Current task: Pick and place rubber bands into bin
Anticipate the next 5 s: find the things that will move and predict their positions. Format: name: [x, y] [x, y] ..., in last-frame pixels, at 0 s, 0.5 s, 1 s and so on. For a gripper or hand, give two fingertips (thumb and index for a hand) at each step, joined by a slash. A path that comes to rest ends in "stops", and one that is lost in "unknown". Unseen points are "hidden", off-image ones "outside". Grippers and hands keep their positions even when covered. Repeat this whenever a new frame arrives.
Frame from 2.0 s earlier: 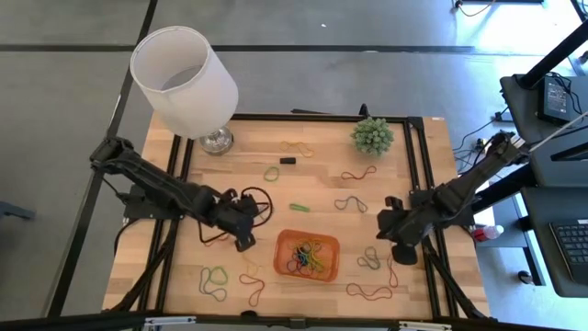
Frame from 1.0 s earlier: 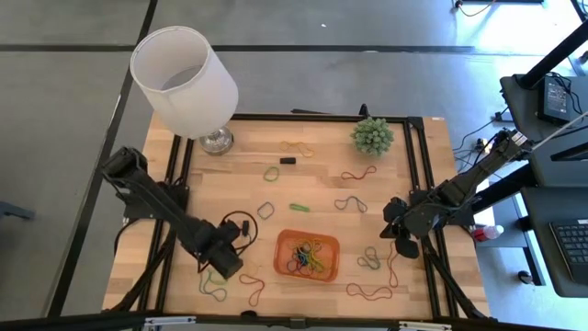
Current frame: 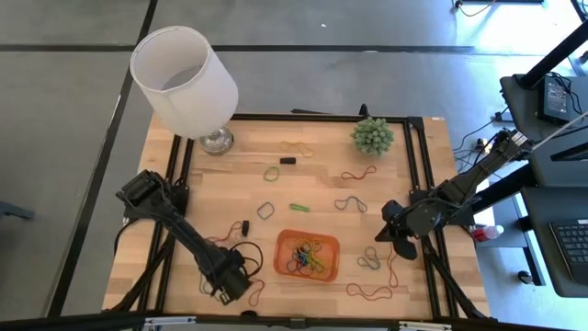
robot's left gripper: [216, 281]/[216, 282] [240, 268]/[240, 268] [288, 233]/[288, 234] [293, 249]/[293, 249] [291, 251]/[288, 259] [259, 237]/[262, 244] [231, 255]/[234, 258] [246, 254]/[253, 265] [236, 248]/[242, 259] [214, 221]/[218, 233] [229, 228]/[231, 240]
robot's right gripper: [376, 242]/[376, 241] [376, 242]/[376, 241] [374, 243]/[374, 243] [373, 244]/[373, 244] [373, 244]/[373, 244] [372, 244]/[372, 244] [372, 244]/[372, 244] [371, 242]/[371, 242] [363, 235]/[363, 234] [358, 226]/[358, 226] [356, 222]/[356, 221]

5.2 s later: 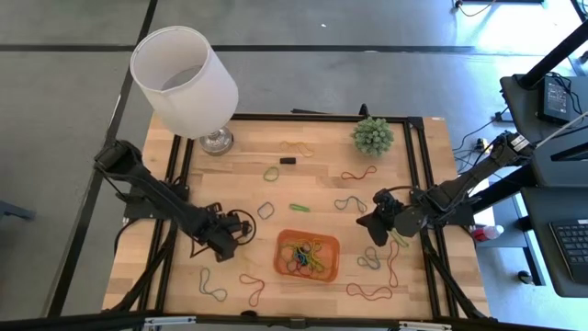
robot's left gripper: [228, 228]/[231, 240] [224, 238]/[225, 242] [222, 235]/[223, 235] [267, 237]/[267, 237] [307, 252]/[307, 252] [301, 257]/[301, 261] [298, 248]/[299, 255] [265, 225]/[265, 226] [236, 218]/[236, 218] stops
robot's right gripper: [357, 223]/[357, 222] [357, 224]/[358, 224] [357, 224]/[358, 224] [357, 225]/[357, 224] [359, 230]/[359, 230] [360, 232]/[360, 232] [360, 232]/[360, 232] [355, 238]/[355, 238] [379, 266]/[380, 266] [391, 271]/[398, 268] [387, 267]/[395, 263]

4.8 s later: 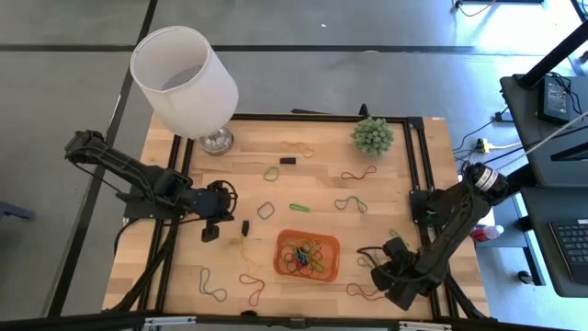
gray rubber band: [369, 258] [369, 258] [369, 258] hidden hidden hidden hidden hidden [315, 264] stops
robot's left gripper: [234, 220]/[234, 220] [234, 218]/[234, 218] [235, 218]/[235, 218] [235, 218]/[235, 218] [235, 218]/[235, 218] [235, 217]/[235, 217] [235, 214]/[236, 217] [242, 209]/[243, 216] [268, 187]/[269, 193] [298, 181]/[298, 187] [297, 206]/[296, 211]
robot's right gripper: [391, 269]/[400, 265] [377, 266]/[385, 262] [379, 262]/[380, 261] [383, 251]/[383, 251] [334, 247]/[334, 247] [315, 255]/[315, 255] [318, 260]/[322, 255] [343, 243]/[346, 239] [367, 216]/[367, 216] [357, 207]/[357, 206] [357, 207]/[357, 207]

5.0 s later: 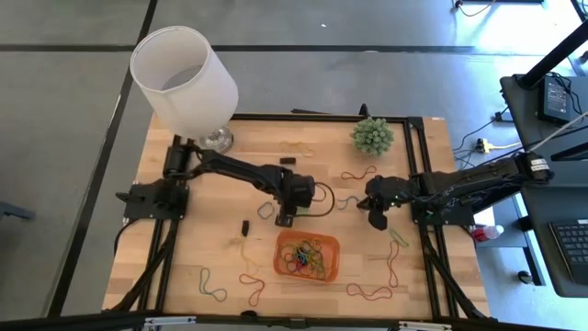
narrow green rubber band: [300, 208] hidden hidden hidden hidden [302, 261] stops
human hand: outside outside outside outside outside outside outside outside [240, 315]/[231, 308] [246, 318]/[235, 312] [251, 320]/[239, 315]
robot's left gripper: [297, 206]/[296, 211] [294, 203]/[294, 204] [305, 202]/[305, 202] [302, 251]/[302, 251] [301, 253]/[298, 259] [311, 189]/[310, 194] [299, 142]/[301, 149] [279, 119]/[282, 130] [282, 133]/[279, 143] [281, 144]/[278, 152] [289, 144]/[286, 152]
robot's right gripper: [357, 207]/[357, 207] [356, 205]/[356, 204] [356, 204]/[356, 204] [356, 204]/[356, 204] [356, 205]/[356, 205] [356, 205]/[356, 204] [356, 204]/[356, 204] [356, 190]/[356, 190] stops

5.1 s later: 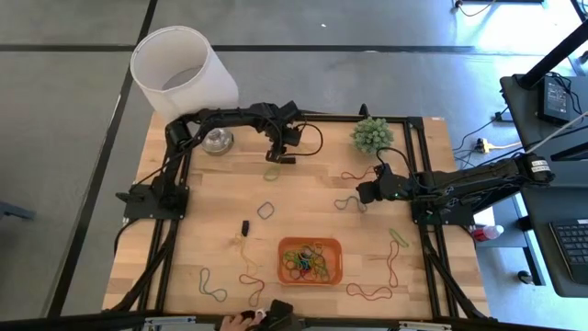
yellow rubber band: [298, 148] [298, 148] hidden hidden hidden hidden hidden hidden [312, 262] hidden hidden
robot's left gripper: [288, 144]/[286, 152] [287, 145]/[287, 152] [284, 150]/[286, 157] [282, 155]/[282, 155] [282, 152]/[282, 152] [288, 155]/[288, 155] [293, 178]/[293, 178] [304, 207]/[304, 207] [310, 252]/[310, 252] [308, 261]/[308, 263] [308, 256]/[309, 265]
robot's right gripper: [356, 189]/[356, 188] [356, 189]/[356, 188] [356, 189]/[356, 189] [356, 189]/[356, 189] [356, 189]/[356, 189] [356, 192]/[356, 192] [355, 204]/[356, 204] [358, 212]/[358, 212] stops

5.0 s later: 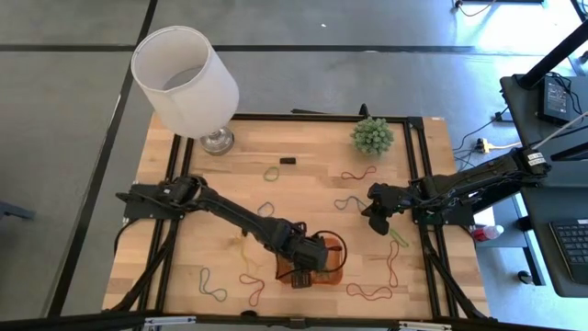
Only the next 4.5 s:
dark red rubber band: [358, 174] [358, 174] [358, 174] hidden hidden hidden hidden [353, 194] hidden hidden
robot's left gripper: [308, 256]/[309, 265] [301, 236]/[302, 240] [278, 235]/[278, 235] [256, 209]/[256, 209] [248, 201]/[248, 201] stops
robot's right gripper: [362, 215]/[362, 214] [357, 214]/[357, 213] [348, 193]/[348, 192] [349, 181]/[351, 179] [350, 179]/[360, 176] [353, 183]/[353, 183] [354, 185]/[354, 185] [351, 194]/[351, 194] [309, 235]/[309, 235] [312, 255]/[312, 255]

